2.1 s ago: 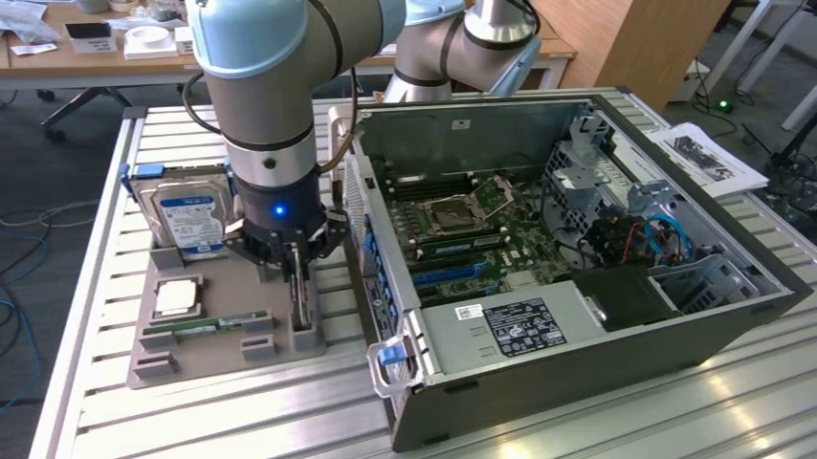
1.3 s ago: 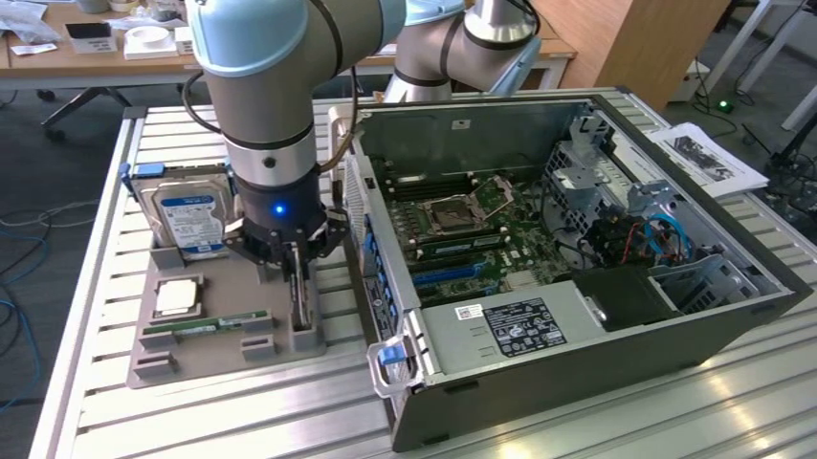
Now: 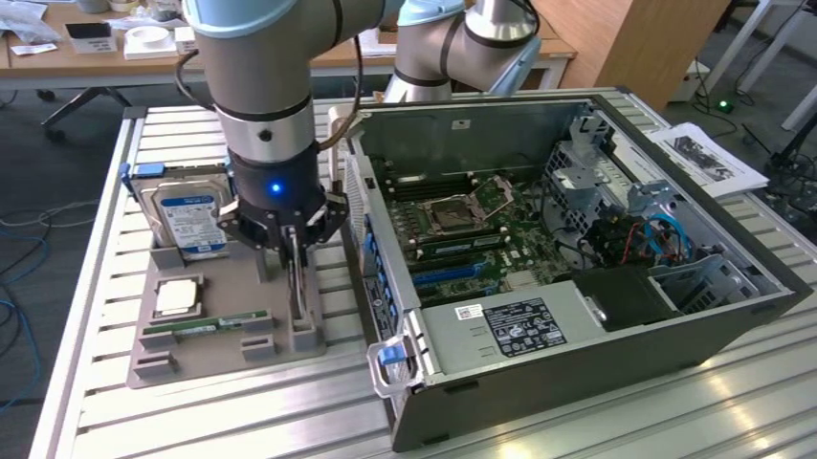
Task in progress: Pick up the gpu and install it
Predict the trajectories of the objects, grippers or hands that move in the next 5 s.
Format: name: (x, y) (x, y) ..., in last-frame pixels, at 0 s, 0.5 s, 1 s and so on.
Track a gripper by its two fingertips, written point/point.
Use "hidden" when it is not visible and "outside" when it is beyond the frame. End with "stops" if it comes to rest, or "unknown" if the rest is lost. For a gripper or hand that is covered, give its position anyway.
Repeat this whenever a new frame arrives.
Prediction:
graphics card: (296, 268) (294, 257) (292, 245) (290, 232) (288, 221) (286, 211) (285, 200) (283, 189) (282, 177) (281, 167) (280, 162)
gripper: (304, 260)/(289, 262) (303, 252)/(288, 253) (301, 237)/(285, 239) (299, 225)/(283, 227) (298, 214)/(281, 215) (297, 205)/(280, 206) (295, 195)/(278, 196) (294, 183)/(276, 185) (293, 172)/(274, 173) (292, 164)/(273, 165) (291, 158)/(272, 160)

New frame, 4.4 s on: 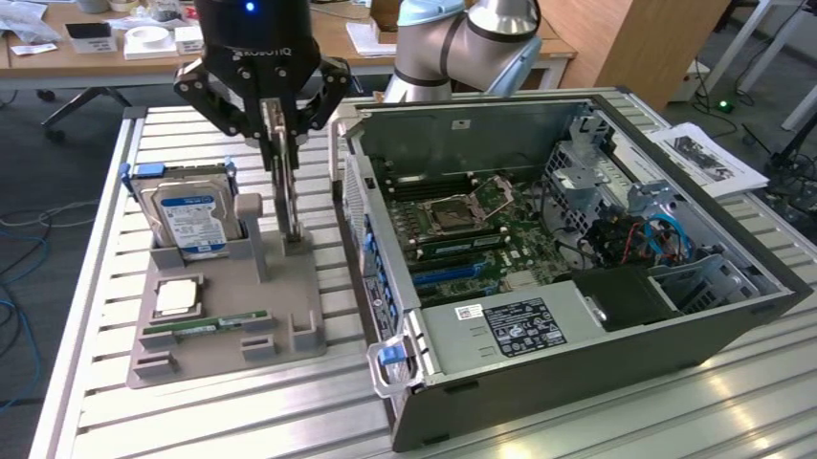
graphics card: (281, 168) (280, 163) (280, 159) (282, 159) (284, 158) (293, 157) (304, 156) (318, 155) (332, 153) (348, 152) (364, 150)
gripper: (292, 165)/(273, 166) (291, 160)/(273, 161) (291, 157)/(272, 159) (291, 157)/(272, 159) (295, 157)/(276, 158) (303, 156)/(284, 157) (314, 155)/(296, 156) (327, 153)/(309, 155) (340, 152)/(322, 153) (354, 151)/(337, 152) (369, 149)/(352, 150)

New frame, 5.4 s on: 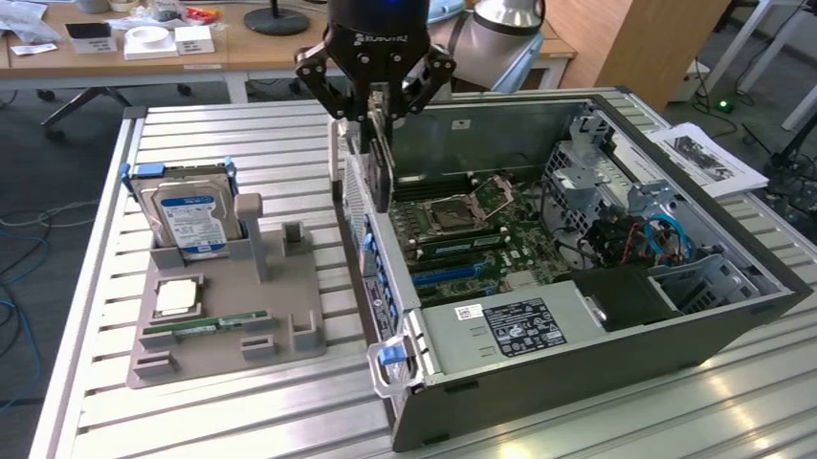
graphics card: (378, 149) (396, 148) (414, 146) (432, 145) (450, 143) (469, 142) (487, 140) (506, 139) (524, 137) (539, 135) (556, 133)
gripper: (382, 148)/(365, 149) (400, 146)/(383, 147) (417, 144)/(401, 145) (436, 142)/(420, 143) (453, 140)/(438, 141) (471, 139)/(456, 140) (490, 137)/(475, 138) (508, 135)/(494, 136) (526, 133)/(512, 134) (543, 132)/(529, 133) (559, 130)/(545, 131)

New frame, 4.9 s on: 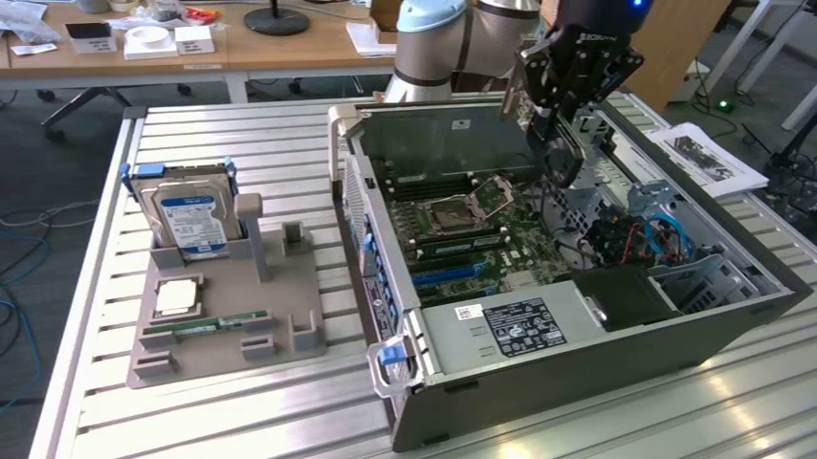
graphics card: (551, 134) (566, 132) (576, 131) (581, 130) stops
gripper: (556, 131)/(542, 132) (570, 129)/(557, 130) (583, 128)/(570, 129) (588, 128)/(575, 129) stops

